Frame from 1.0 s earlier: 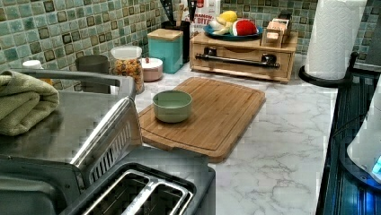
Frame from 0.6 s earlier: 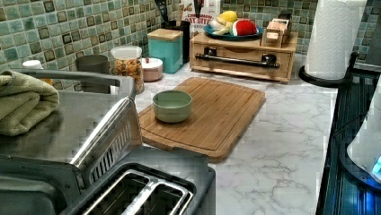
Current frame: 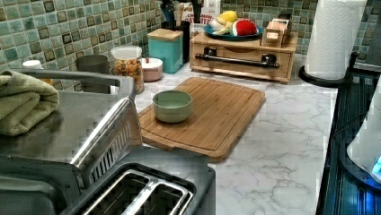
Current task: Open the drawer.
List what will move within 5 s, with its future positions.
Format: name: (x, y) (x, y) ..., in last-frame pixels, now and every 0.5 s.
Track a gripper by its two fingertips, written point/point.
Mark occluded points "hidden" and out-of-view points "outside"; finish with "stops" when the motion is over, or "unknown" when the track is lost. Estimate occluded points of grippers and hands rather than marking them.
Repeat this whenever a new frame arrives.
black robot gripper: (171, 29)/(197, 24) (190, 45)/(197, 32) (211, 52)/(214, 38) (214, 55)/(217, 41) (216, 58)/(221, 44) (219, 61)/(225, 46) (223, 67)/(228, 52) (226, 75)/(232, 59) (228, 80)/(234, 63) (227, 79)/(233, 63) (222, 82)/(229, 65)

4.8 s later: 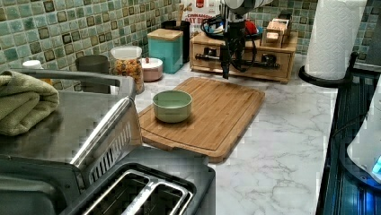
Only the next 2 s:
wooden drawer with black handle: (242, 55) (240, 59) (233, 69) (232, 71) (231, 73)
black robot gripper: (226, 78)/(232, 62) (217, 86)/(225, 68) (206, 103)/(215, 83) (203, 106)/(212, 85) (201, 107)/(211, 87)

